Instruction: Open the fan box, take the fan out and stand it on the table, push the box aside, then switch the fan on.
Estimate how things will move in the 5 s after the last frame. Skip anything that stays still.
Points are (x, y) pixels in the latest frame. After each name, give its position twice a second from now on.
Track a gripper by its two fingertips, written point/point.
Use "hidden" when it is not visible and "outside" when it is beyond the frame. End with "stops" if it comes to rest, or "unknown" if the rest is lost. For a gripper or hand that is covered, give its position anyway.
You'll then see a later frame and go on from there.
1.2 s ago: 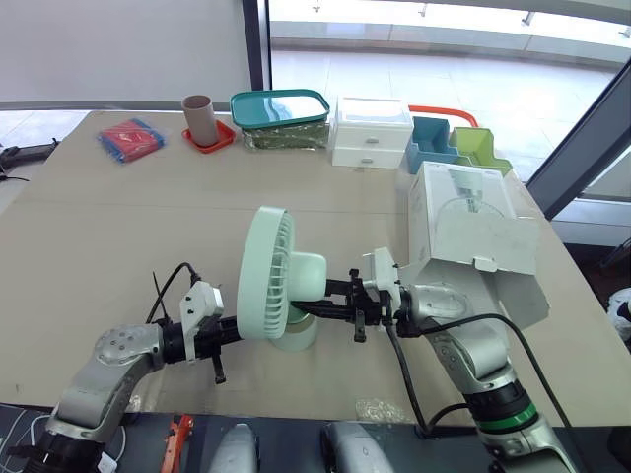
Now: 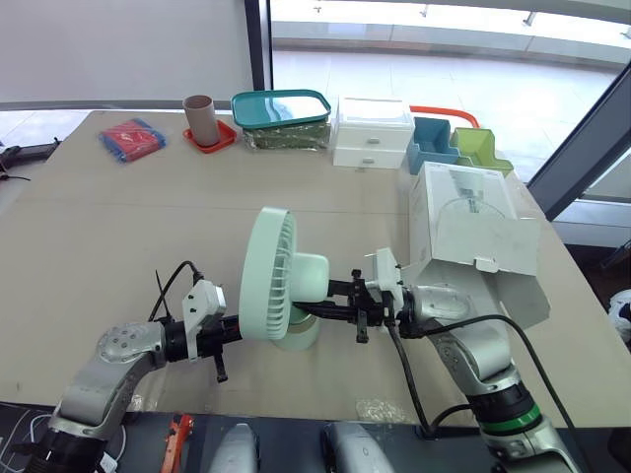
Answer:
mint green desk fan: (284, 278) (284, 268) (285, 240) (279, 220) (269, 226) (272, 224) stops
left gripper: (285, 315)/(285, 318) (268, 307)/(268, 310) (256, 309)/(258, 312) (251, 308)/(253, 311) (255, 308)/(257, 311) (256, 305)/(258, 308) (257, 304)/(261, 309) (244, 297)/(258, 311) (231, 291)/(255, 312) (225, 287)/(254, 313) (226, 287)/(256, 313)
right gripper: (293, 305)/(295, 288) (293, 293)/(296, 277) (295, 265)/(298, 251) (290, 245)/(293, 232) (279, 251)/(282, 236) (282, 260)/(286, 230) (293, 276)/(298, 231) (313, 291)/(326, 250) (332, 305)/(355, 269) (343, 315)/(372, 283) (342, 317)/(372, 287)

